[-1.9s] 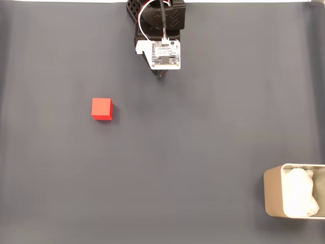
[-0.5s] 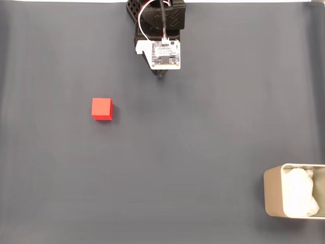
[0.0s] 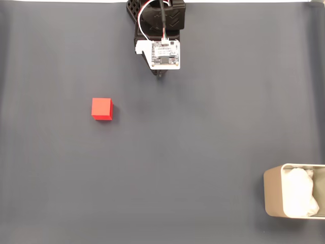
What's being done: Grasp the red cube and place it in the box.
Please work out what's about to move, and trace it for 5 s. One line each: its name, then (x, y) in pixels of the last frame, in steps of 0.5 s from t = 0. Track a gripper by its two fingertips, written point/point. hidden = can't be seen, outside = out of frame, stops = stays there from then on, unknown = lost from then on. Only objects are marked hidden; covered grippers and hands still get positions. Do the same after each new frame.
black robot gripper: (156, 75)/(160, 77) (155, 77)/(159, 79) (155, 84)/(160, 86) (155, 85)/(161, 86) (147, 81)/(154, 83) (115, 76)/(124, 80) (94, 75)/(117, 86) (82, 89)/(117, 101) (81, 99)/(120, 110) (86, 101)/(124, 110) (89, 103)/(125, 112)

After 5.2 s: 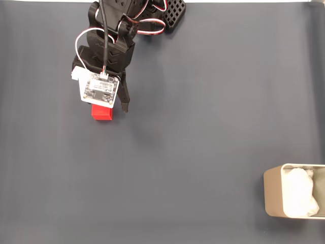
red cube: (102, 109) (102, 109) (102, 109) (102, 109) (102, 109) (103, 109) (105, 109) (106, 108) (122, 109) (170, 115) (216, 127)
black robot gripper: (90, 104)/(125, 113) (89, 105)/(124, 115) (86, 107)/(119, 118) (90, 108)/(124, 118) (91, 108)/(128, 118) (93, 109)/(129, 119) (94, 109)/(125, 118) (95, 110)/(118, 117) (111, 111)/(134, 117) (157, 121)/(184, 121) (203, 135)/(231, 129)

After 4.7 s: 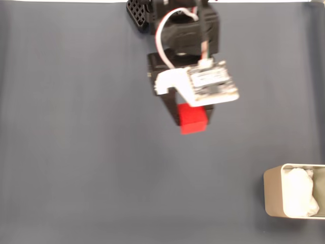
red cube: (192, 118) (231, 133) (263, 147) (281, 158) (298, 169) (306, 180) (312, 182) (319, 185) (322, 186) (300, 186) (289, 186)
black robot gripper: (179, 125)/(208, 123) (218, 142)/(246, 132) (250, 158)/(277, 142) (268, 170)/(294, 153) (286, 181)/(310, 163) (294, 192)/(317, 174) (302, 194)/(321, 176) (309, 197)/(324, 178) (312, 198)/(324, 179) (311, 197)/(324, 172) (311, 197)/(324, 169)

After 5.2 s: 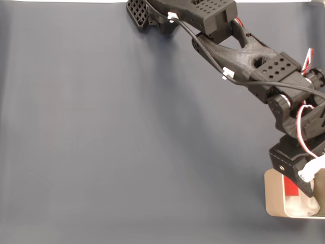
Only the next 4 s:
black robot gripper: (311, 197)/(324, 169) (307, 205)/(315, 200) (235, 203)/(243, 202) (166, 168)/(174, 169) (161, 136)/(167, 137) (155, 105)/(160, 105) (155, 93)/(160, 94) (156, 82)/(160, 83) (156, 75)/(160, 77)

